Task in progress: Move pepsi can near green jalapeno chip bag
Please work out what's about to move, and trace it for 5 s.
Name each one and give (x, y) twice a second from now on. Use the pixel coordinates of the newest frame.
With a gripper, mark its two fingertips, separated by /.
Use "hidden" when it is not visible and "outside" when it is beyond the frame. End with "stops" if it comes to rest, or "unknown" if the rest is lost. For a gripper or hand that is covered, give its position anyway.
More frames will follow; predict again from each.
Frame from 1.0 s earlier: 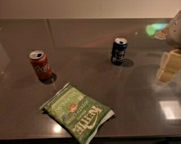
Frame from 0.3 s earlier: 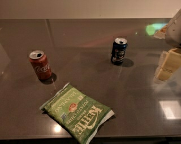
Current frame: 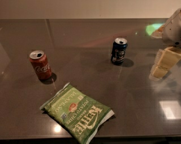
blue pepsi can: (119, 51) (119, 51) (119, 51) (119, 51) (119, 51) (119, 51) (119, 51) (119, 53) (119, 54) (116, 59) (111, 66)
robot gripper: (153, 78)/(152, 35) (148, 73)/(150, 34) (144, 67)/(149, 33) (135, 63)/(142, 33) (126, 61)/(133, 34) (119, 61)/(127, 35) (115, 58)/(120, 40) (115, 54)/(118, 44) (116, 55)/(119, 45) (114, 61)/(115, 49) (109, 69)/(109, 54)

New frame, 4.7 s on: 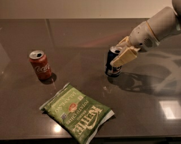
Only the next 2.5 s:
blue pepsi can: (115, 62) (109, 68) (106, 74) (105, 78) stops
robot gripper: (113, 64)/(113, 51) (107, 72)/(107, 56) (105, 78)/(104, 61) (104, 82)/(103, 66) (108, 89)/(104, 61) (112, 95)/(105, 55)

